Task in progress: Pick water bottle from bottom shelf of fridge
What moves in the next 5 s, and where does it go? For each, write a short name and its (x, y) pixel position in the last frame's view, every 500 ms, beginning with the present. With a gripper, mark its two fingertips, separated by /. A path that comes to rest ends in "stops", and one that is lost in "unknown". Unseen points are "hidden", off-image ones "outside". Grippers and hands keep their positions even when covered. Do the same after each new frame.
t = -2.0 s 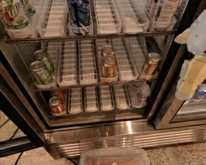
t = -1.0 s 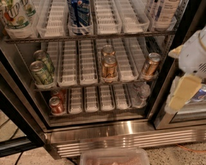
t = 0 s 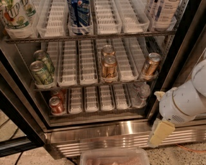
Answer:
robot gripper: (155, 93)/(151, 146) (155, 96)/(149, 147) (156, 103)/(146, 152) (159, 109)/(144, 152) (159, 110)/(142, 151) (158, 110)/(137, 147) (157, 110)/(128, 139) (160, 110)/(127, 132) (162, 112)/(127, 128) (160, 110)/(126, 127) (158, 108)/(125, 126)

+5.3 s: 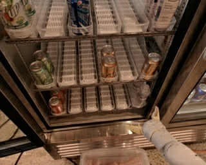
robot gripper: (156, 107)/(125, 125) (156, 106)/(124, 125) (156, 104)/(123, 124) (156, 104)/(122, 123) (154, 102)/(120, 120) (149, 101)/(124, 112) (148, 99)/(126, 108) (150, 97)/(128, 105) (150, 95)/(129, 103) (150, 94)/(130, 101) (150, 92)/(131, 99)

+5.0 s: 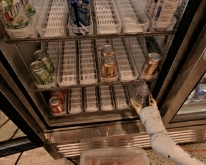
robot gripper: (150, 92)/(131, 99) (149, 92)/(130, 98) (149, 92)/(129, 98) (149, 91)/(128, 98) (149, 91)/(127, 98) (149, 91)/(131, 96) (147, 92)/(132, 96) (147, 92)/(132, 96) stops

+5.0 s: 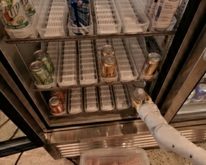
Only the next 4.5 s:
clear water bottle: (139, 97) (139, 97) (139, 96) (140, 95) (141, 95) (136, 100) (134, 102) (133, 104) (127, 112) (118, 124)
clear water bottle: (138, 88) (138, 88) (138, 88) (138, 88) (139, 89) (141, 94) stops
robot gripper: (145, 93)/(133, 98) (145, 93)/(133, 98) (146, 92)/(133, 97) (147, 92)/(134, 97) (148, 92)/(134, 97) (143, 95)/(129, 101) (141, 97)/(127, 103) (140, 98)/(126, 105) (133, 106)/(119, 114) (124, 116)/(111, 127)

